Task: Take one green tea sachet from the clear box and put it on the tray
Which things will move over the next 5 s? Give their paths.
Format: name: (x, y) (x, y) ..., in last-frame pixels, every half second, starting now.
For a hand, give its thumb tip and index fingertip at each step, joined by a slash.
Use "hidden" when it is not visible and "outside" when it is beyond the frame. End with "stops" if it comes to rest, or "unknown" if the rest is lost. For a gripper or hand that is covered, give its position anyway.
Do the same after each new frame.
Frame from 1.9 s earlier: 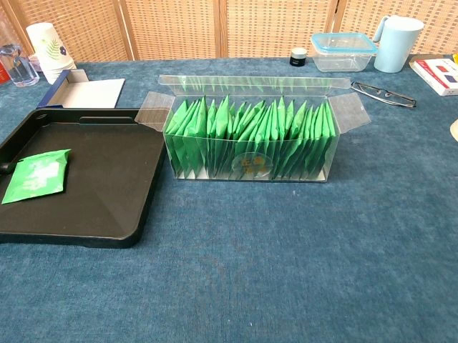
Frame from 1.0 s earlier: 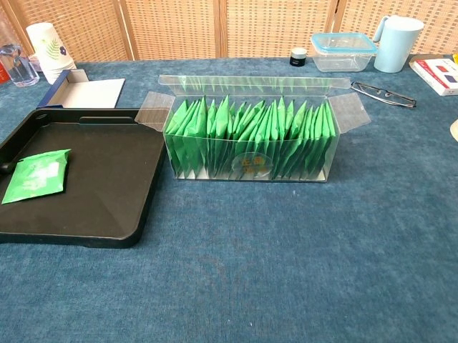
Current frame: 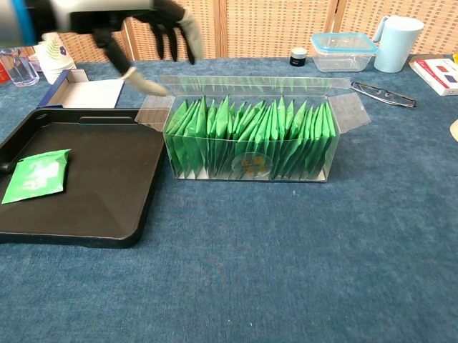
green tea sachet: (222, 136) (222, 136) (222, 136) (222, 136) (221, 146) (219, 150) stops
clear plastic box with hinged lid: (251, 134) (251, 133) (251, 131) (251, 129) (248, 136) (245, 139) stops
five-fingered robot hand: (165, 93)/(199, 57) (204, 86)/(235, 63) (229, 74)/(255, 63) (228, 63)/(254, 63) (227, 62)/(253, 62) (216, 68)/(238, 55) (199, 77)/(223, 52) (205, 62)/(231, 32) (207, 72)/(229, 69) (205, 106)/(227, 103) (207, 113)/(228, 110)

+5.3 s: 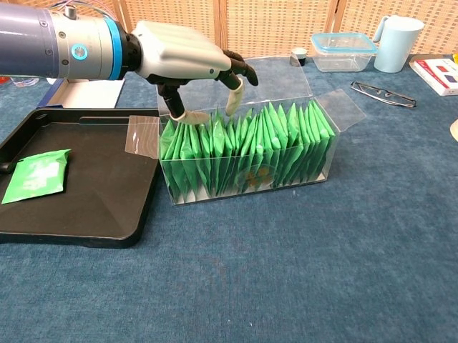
green tea sachet: (218, 151) (218, 151) (219, 151) (233, 108) (199, 45) (138, 56) (79, 117) (99, 162) stops
five-fingered robot hand: (208, 117)/(229, 114) (210, 117)/(220, 114) (213, 116)/(219, 111) (221, 73)/(229, 66) outside outside (47, 91)/(52, 85) (62, 93)/(91, 77) outside outside outside

